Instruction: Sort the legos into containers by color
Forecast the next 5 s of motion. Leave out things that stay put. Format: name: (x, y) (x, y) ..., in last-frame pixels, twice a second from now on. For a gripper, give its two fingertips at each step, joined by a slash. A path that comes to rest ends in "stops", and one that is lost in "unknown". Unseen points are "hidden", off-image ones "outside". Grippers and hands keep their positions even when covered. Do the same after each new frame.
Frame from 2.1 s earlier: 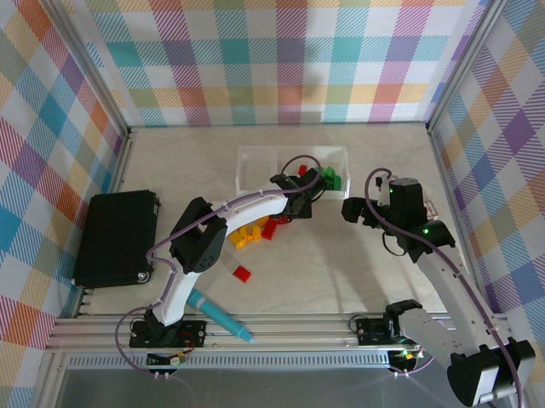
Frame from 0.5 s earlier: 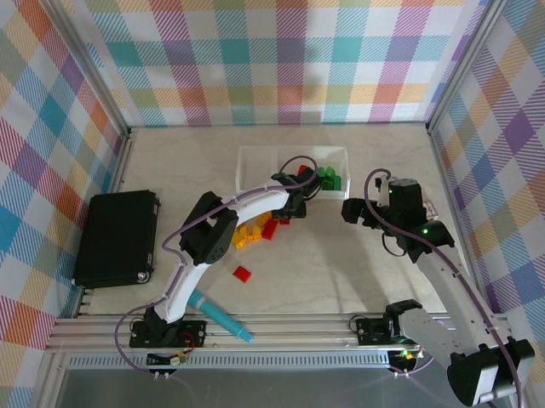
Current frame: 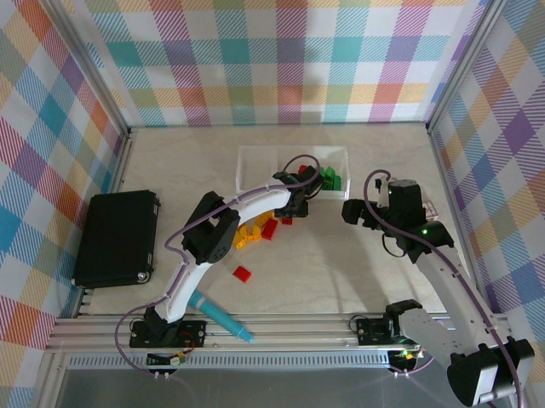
long red lego brick: (287, 216) (289, 216) (290, 216) (288, 207) (288, 176) stops
robot's left gripper: (282, 211)/(296, 211) (284, 211)/(296, 212) (286, 211)/(295, 212) (286, 201)/(295, 201) (293, 158)/(302, 159) (288, 156)/(296, 156) (287, 157)/(295, 157) (288, 158)/(297, 158) (286, 156)/(304, 156) (263, 163)/(292, 167) (261, 215)/(289, 223)

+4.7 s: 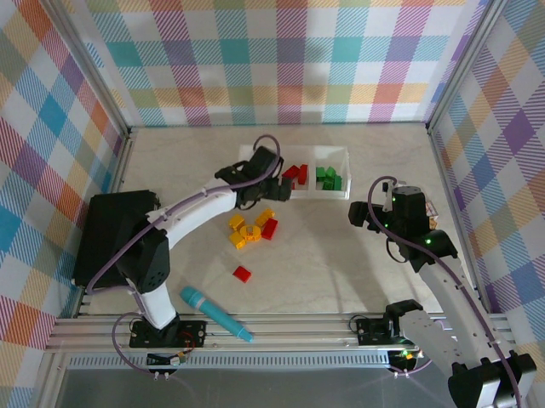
long red lego brick: (269, 229) (269, 229) (269, 229) (269, 229) (271, 230) (275, 231) (279, 228) (285, 209) (287, 174) stops
robot's left gripper: (254, 183)/(284, 188) (261, 220)/(287, 228) (262, 225)/(283, 231) (263, 225)/(278, 229) (267, 227)/(279, 230) (271, 226)/(283, 229) (273, 226)/(281, 228) (290, 194)/(299, 196) (290, 152)/(299, 152) (293, 161)/(301, 161) (292, 163)/(300, 162)

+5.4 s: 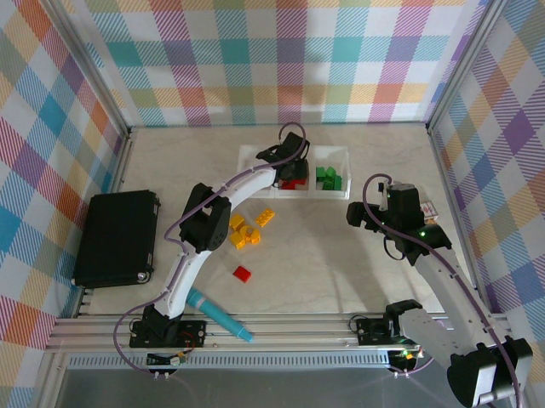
robot's left gripper: (291, 170)/(301, 169) (285, 169)/(303, 168) (292, 153)/(307, 151) (258, 163)/(276, 163) (222, 241)/(242, 238) (231, 266)/(250, 257) (235, 277)/(250, 264) (238, 281)/(251, 270) (239, 280)/(246, 274) (260, 247)/(269, 245) (267, 187)/(276, 187)
robot's right gripper: (354, 210)/(384, 214) (354, 210)/(385, 214) (354, 209)/(385, 214) (354, 210)/(384, 214) (350, 211)/(379, 217) (348, 216)/(376, 222) (348, 219)/(376, 224) (348, 219)/(376, 225) (348, 220)/(376, 225) (349, 220)/(378, 226) (351, 222)/(380, 228)

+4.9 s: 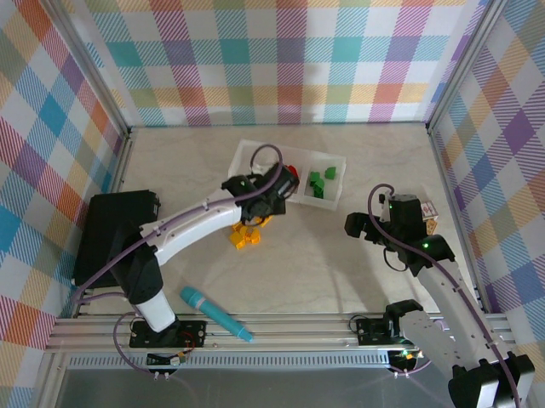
long yellow lego brick: (265, 218) (265, 218) (265, 218) (265, 218) (265, 218) (265, 218) (265, 218) (265, 218) (266, 218) (265, 219) (252, 210)
robot's left gripper: (264, 202)/(273, 202) (282, 172)/(290, 171) (283, 183)/(292, 182) (278, 181)/(297, 178) (243, 191)/(270, 187) (228, 212)/(255, 215) (257, 204)/(278, 212) (260, 208)/(277, 216) (262, 213)/(274, 218) (264, 213)/(270, 216) (249, 212)/(256, 214)
robot's right gripper: (351, 221)/(380, 227) (352, 223)/(381, 229) (349, 224)/(377, 230) (348, 224)/(376, 230) (347, 224)/(375, 230) (343, 223)/(369, 230) stops

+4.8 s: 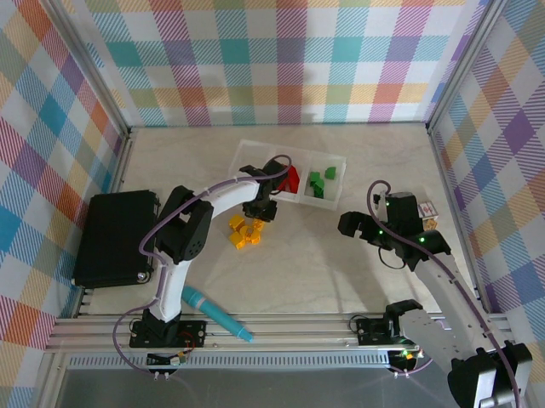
long yellow lego brick: (260, 221) (241, 193) (248, 173) stops
square yellow lego brick: (237, 223) (237, 223) (237, 223) (237, 223) (237, 223) (237, 223) (237, 223) (237, 223) (237, 223) (231, 222) (228, 208)
robot's left gripper: (256, 216)/(263, 218) (234, 188)/(241, 188) (246, 155)/(253, 155) (247, 161)/(259, 160) (233, 169)/(254, 169) (215, 214)/(243, 213) (225, 214)/(249, 220) (226, 217)/(245, 222) (227, 216)/(244, 221) (227, 219)/(236, 220) (222, 208)/(231, 208)
robot's right gripper: (343, 223)/(369, 231) (342, 223)/(369, 232) (342, 223)/(368, 232) (341, 222)/(367, 231) (340, 223)/(366, 232) (340, 224)/(364, 234) (339, 227)/(364, 238) (343, 231)/(368, 241) stops

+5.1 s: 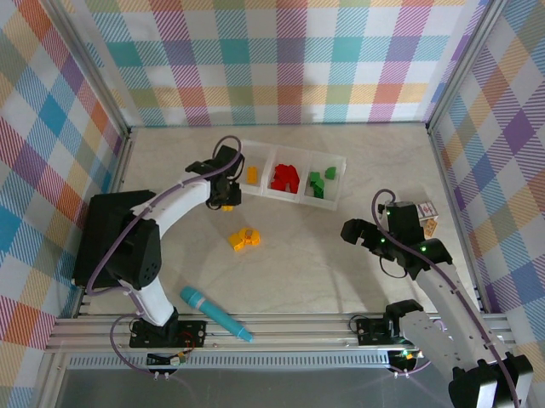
square yellow lego brick: (227, 204) (238, 191) (248, 178) (257, 168) (258, 165) stops
robot's left gripper: (222, 199)/(231, 199) (235, 168)/(244, 168) (246, 162)/(254, 161) (248, 157)/(262, 155) (242, 160)/(260, 158) (230, 188)/(254, 187) (224, 239)/(249, 245) (223, 238)/(245, 252) (224, 241)/(241, 258) (221, 237)/(238, 252) (225, 239)/(240, 253)
robot's right gripper: (346, 231)/(372, 242) (346, 230)/(372, 242) (346, 231)/(372, 242) (346, 231)/(372, 243) (346, 232)/(372, 243) (342, 233)/(367, 245) (337, 234)/(360, 246) stops

